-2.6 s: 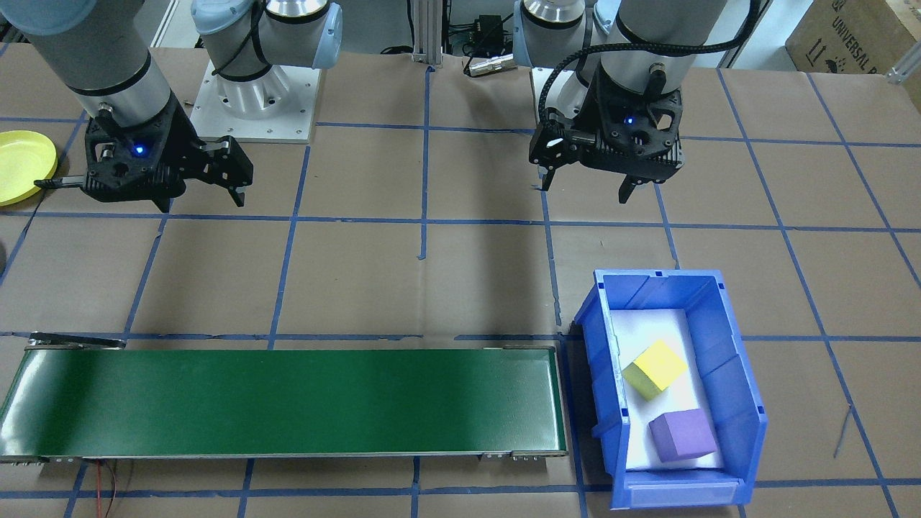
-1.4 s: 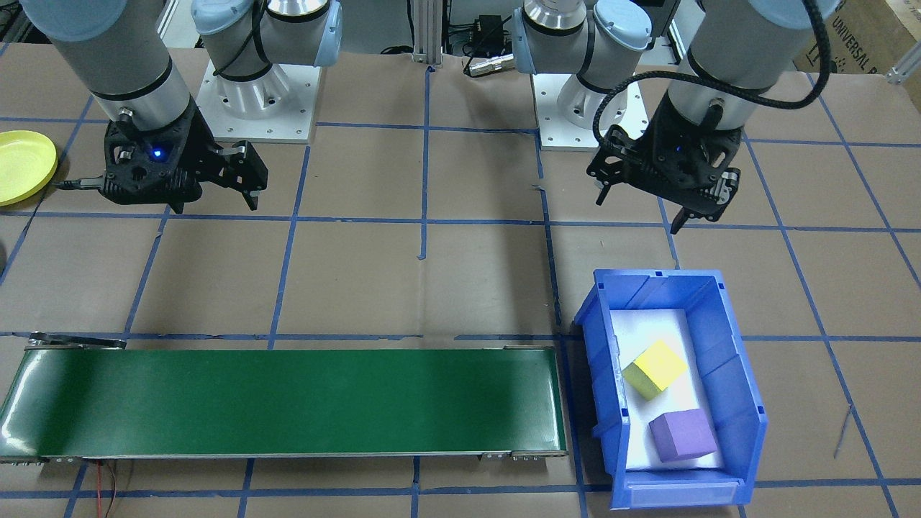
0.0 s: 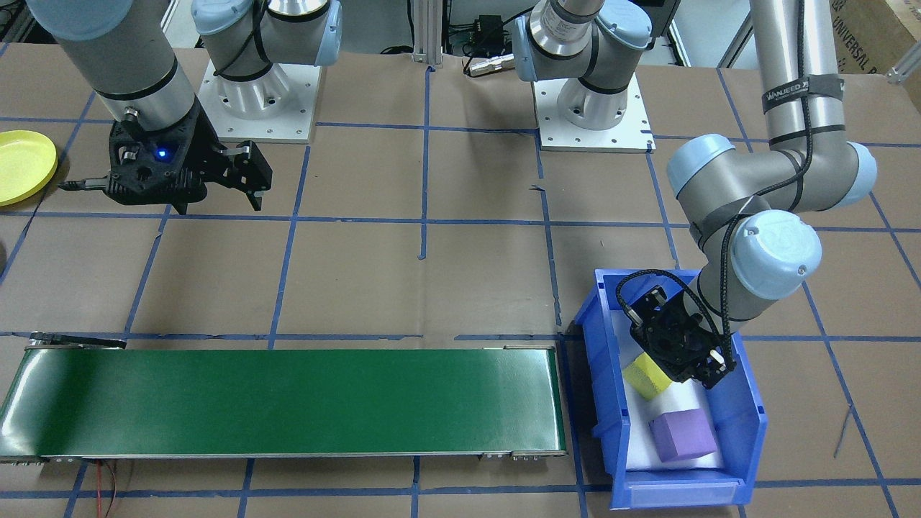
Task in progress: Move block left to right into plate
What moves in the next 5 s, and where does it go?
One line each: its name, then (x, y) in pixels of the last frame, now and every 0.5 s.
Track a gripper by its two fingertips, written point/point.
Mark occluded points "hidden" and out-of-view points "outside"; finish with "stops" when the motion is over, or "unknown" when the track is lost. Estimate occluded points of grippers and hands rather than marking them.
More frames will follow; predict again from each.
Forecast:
yellow block: (655, 368) (655, 369) (655, 369) (655, 370) (639, 362) (622, 356) (574, 371) (525, 385) (493, 389) (471, 387) (449, 387)
right gripper: (639, 350)/(692, 384) (637, 353)/(687, 387) (636, 356)/(682, 389) (635, 360)/(677, 391) (619, 352)/(664, 380) (602, 346)/(649, 369) (553, 361)/(600, 381) (504, 376)/(551, 392) (503, 374)/(565, 391) (570, 367)/(642, 396) (637, 371)/(705, 414)

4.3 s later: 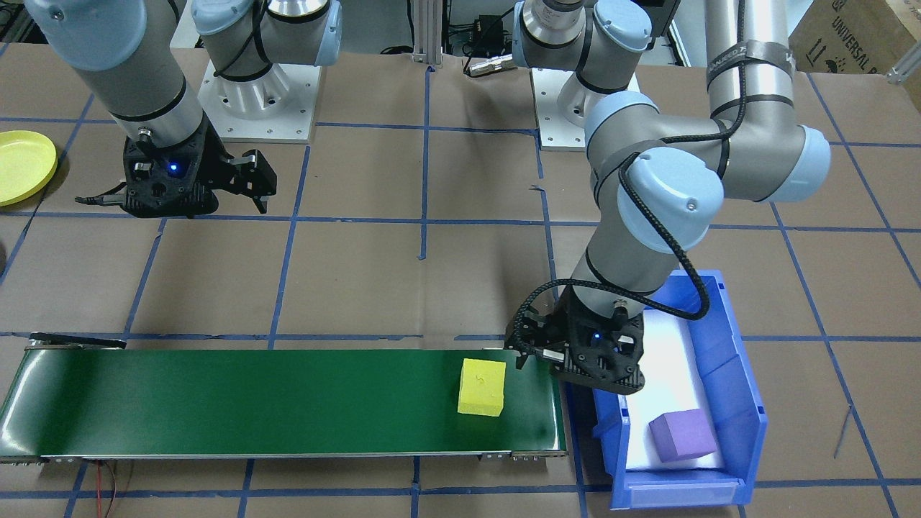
yellow block: (482, 387) (460, 387) (437, 387) (413, 388) (390, 388) (365, 388) (341, 388) (317, 390) (293, 391) (269, 392) (244, 394)
purple block: (682, 435) (682, 435) (682, 435) (682, 435) (682, 435) (682, 435) (682, 435) (684, 421) (686, 407) (686, 400) hidden
left gripper: (263, 211)/(190, 216) (265, 211)/(191, 217) (265, 211)/(193, 217) (266, 211)/(194, 217) (266, 211)/(196, 217) (274, 244)/(205, 250) (283, 280)/(215, 288) (291, 319)/(225, 326) (298, 358)/(234, 365) (290, 384)/(232, 388) (263, 395)/(217, 392)
right gripper: (520, 367)/(594, 386) (623, 367)/(694, 408) (642, 378)/(706, 420) (652, 390)/(708, 431) (662, 401)/(711, 442) (663, 411)/(704, 449) (663, 420)/(697, 456) (665, 408)/(700, 443) (666, 395)/(704, 429) (625, 385)/(666, 414) (539, 376)/(581, 399)

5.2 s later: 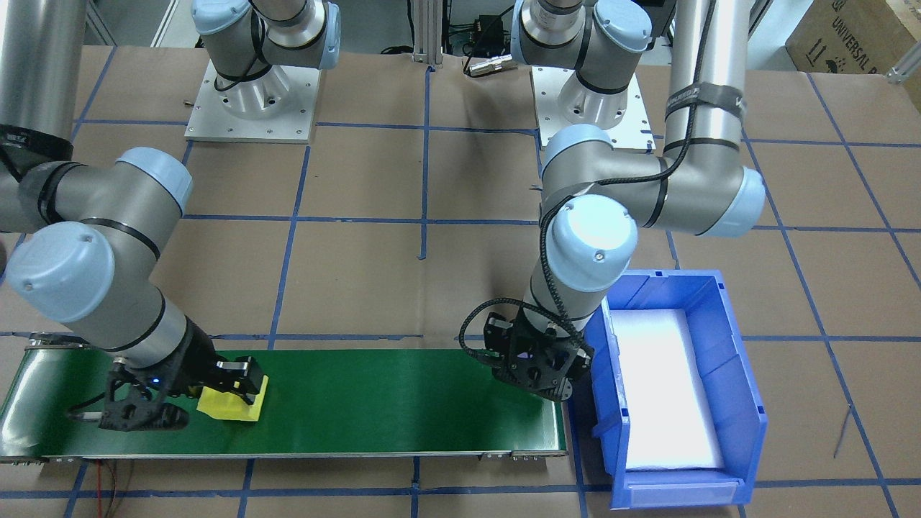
yellow block: (233, 394) (112, 328) (0, 268) hidden hidden hidden (0, 162) (0, 163) (0, 165) (0, 165) hidden
purple block: hidden hidden (493, 386) (471, 385) (448, 384) (424, 384) (400, 384) (377, 384) (353, 384) (329, 385) (305, 385)
left gripper: (252, 400)/(210, 394) outside outside outside outside outside (19, 166)/(7, 175) (70, 210)/(39, 216) (121, 254)/(71, 257) (171, 286)/(113, 286) (220, 307)/(165, 304)
right gripper: (501, 373)/(544, 393) (487, 380)/(531, 400) (476, 381)/(523, 400) (504, 304)/(569, 323) (525, 246)/(602, 264) (539, 214)/(616, 229) (550, 189)/(627, 201) stops

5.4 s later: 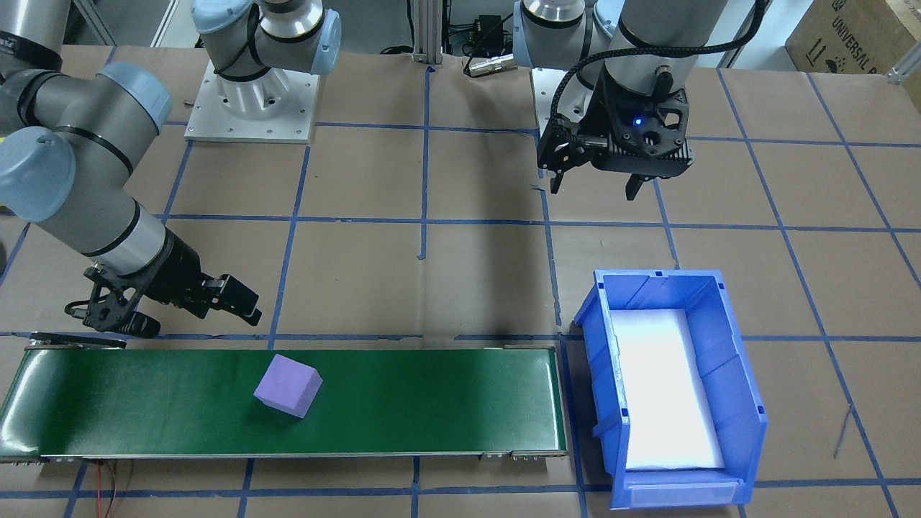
purple block: (288, 386) (263, 387) (242, 387) (225, 388) (193, 383) (84, 345) (0, 317) hidden hidden hidden hidden
left gripper: (255, 322)/(202, 317) (241, 362)/(192, 352) (234, 383)/(189, 368) (231, 393)/(189, 373) (212, 396)/(175, 372) (100, 357)/(76, 336) (14, 328)/(0, 309) outside outside outside outside

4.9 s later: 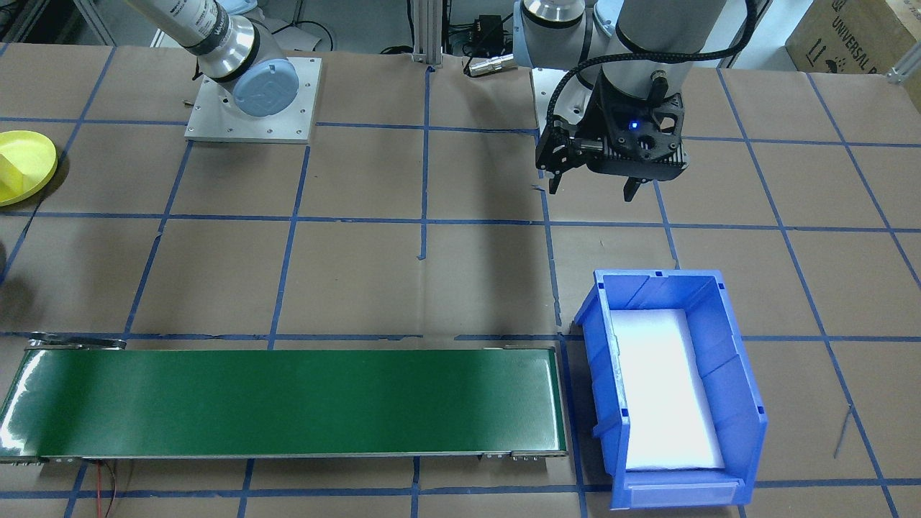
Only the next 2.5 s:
left gripper: outside outside outside (125, 299)/(58, 304) (195, 263)/(122, 264) (266, 225)/(188, 223)

